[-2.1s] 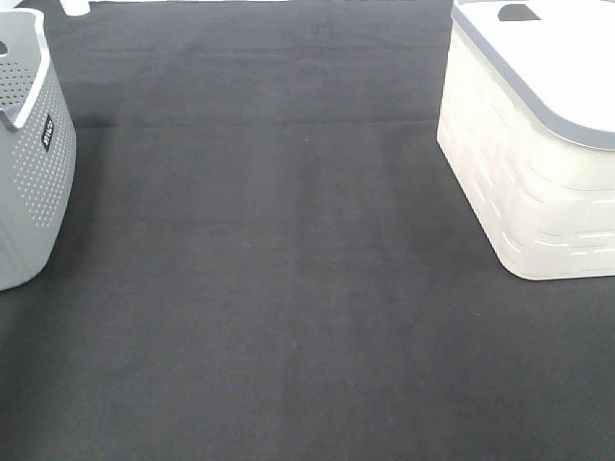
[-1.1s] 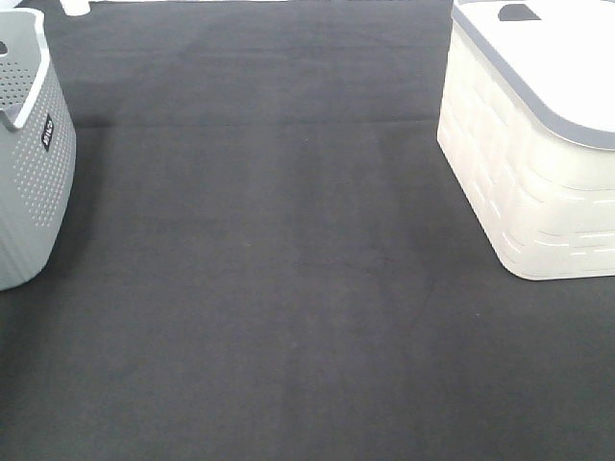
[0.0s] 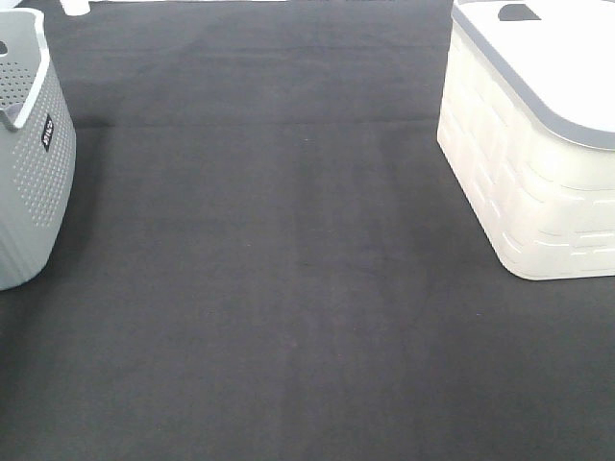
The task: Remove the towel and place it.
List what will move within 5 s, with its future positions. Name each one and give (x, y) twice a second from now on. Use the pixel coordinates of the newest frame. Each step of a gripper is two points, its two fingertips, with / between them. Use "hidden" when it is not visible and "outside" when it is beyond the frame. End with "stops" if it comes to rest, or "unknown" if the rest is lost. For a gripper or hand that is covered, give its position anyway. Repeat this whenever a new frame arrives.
grey-purple towel: (10, 113) (10, 113) (10, 113) (10, 113) (8, 108) (16, 76) (89, 16) (177, 24) (238, 54) (270, 94) (285, 109)

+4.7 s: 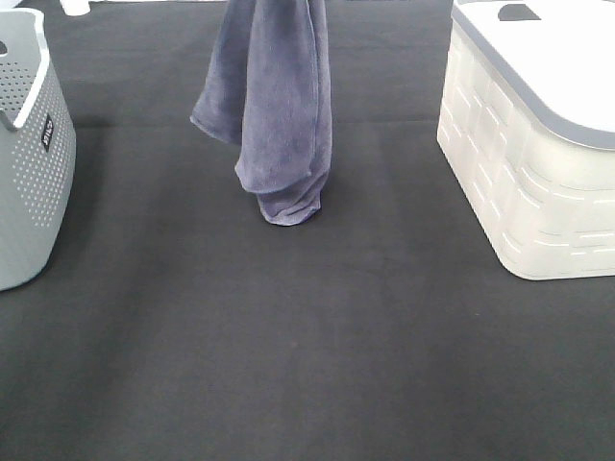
grey-purple towel: (272, 100) (291, 114) (297, 131) (296, 131) (290, 130) (289, 127) (289, 107) (288, 86) (287, 77) (264, 78) (259, 64)
right gripper: outside (532, 167)/(589, 118) (389, 190)/(428, 156) (357, 225)/(371, 205) (317, 250)/(320, 240) (321, 221)/(320, 213) (365, 175)/(361, 167) (410, 129)/(403, 120) outside outside outside

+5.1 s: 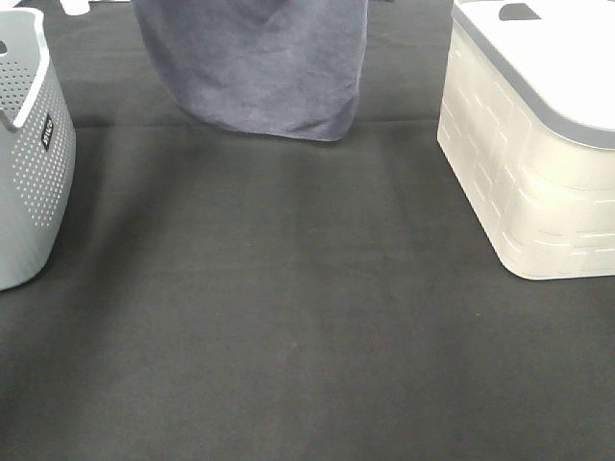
grey-purple towel: (259, 60) (269, 96) (264, 164) (280, 189) (285, 200) (289, 208) (293, 208) stops
left gripper: outside (154, 38)/(152, 45) (160, 142)/(157, 150) (169, 219)/(166, 227) (187, 223)/(164, 240) (206, 196)/(164, 223) (219, 68)/(176, 101) outside outside outside outside
right gripper: outside (424, 127)/(414, 125) (435, 259)/(423, 257) (444, 325)/(428, 320) (449, 335)/(431, 329) (453, 327)/(433, 320) (458, 266)/(437, 256) (428, 133)/(412, 123) outside outside outside

